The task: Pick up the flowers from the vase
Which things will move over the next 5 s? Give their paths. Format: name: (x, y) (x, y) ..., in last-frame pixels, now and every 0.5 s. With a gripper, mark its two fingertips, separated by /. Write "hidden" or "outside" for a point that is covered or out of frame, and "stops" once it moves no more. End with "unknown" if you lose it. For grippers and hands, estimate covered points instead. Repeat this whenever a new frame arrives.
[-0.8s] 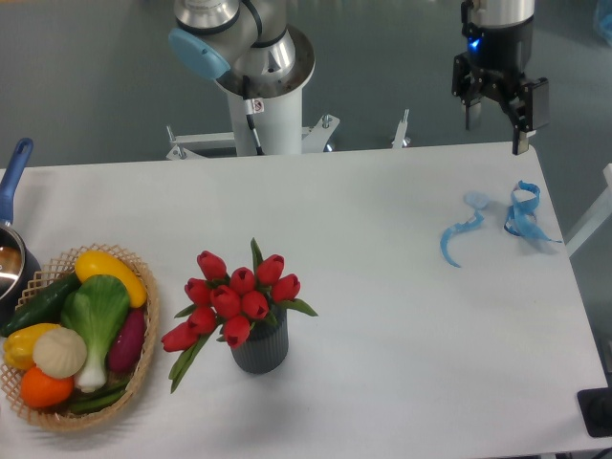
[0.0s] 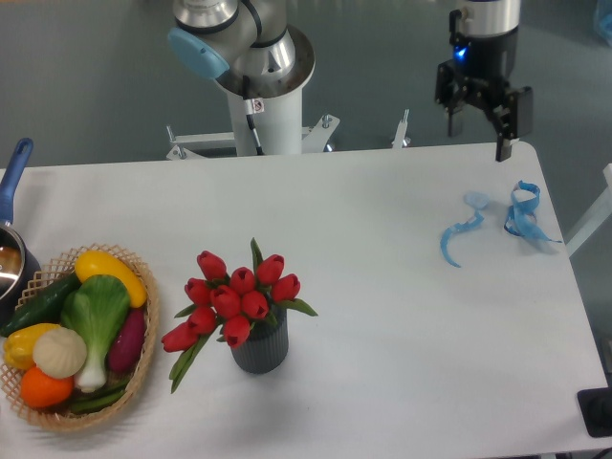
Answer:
red tulip bouquet: (232, 306) (224, 315) (216, 323) (208, 334) (205, 339) (205, 339) (205, 339) (205, 339) (205, 339) (202, 339) (198, 325)
dark gray ribbed vase: (257, 332) (252, 339) (246, 346) (236, 351) stops
gripper: (497, 158)/(452, 136) (446, 195)/(396, 174) (435, 202)/(383, 182) (406, 234)/(352, 210) (331, 292)/(283, 256) (272, 323)/(228, 280) (251, 336)/(208, 292) (247, 345)/(206, 300) (237, 352)/(197, 306) (225, 354)/(199, 323) (222, 344)/(211, 331)

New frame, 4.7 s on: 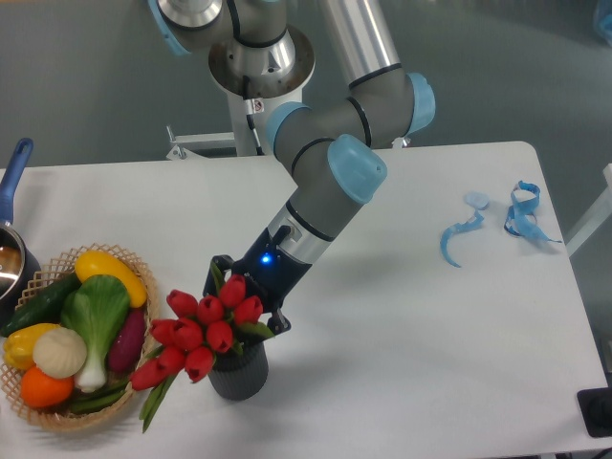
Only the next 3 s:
red tulip bouquet: (200, 339) (196, 314) (193, 289) (215, 264) (328, 241) (454, 227) (490, 230)
gripper: (220, 348)/(206, 331) (226, 339)/(214, 326) (217, 313)/(202, 300) (208, 292)/(189, 278) (316, 275)/(294, 264) (472, 256)/(449, 249) (481, 264)/(459, 257)

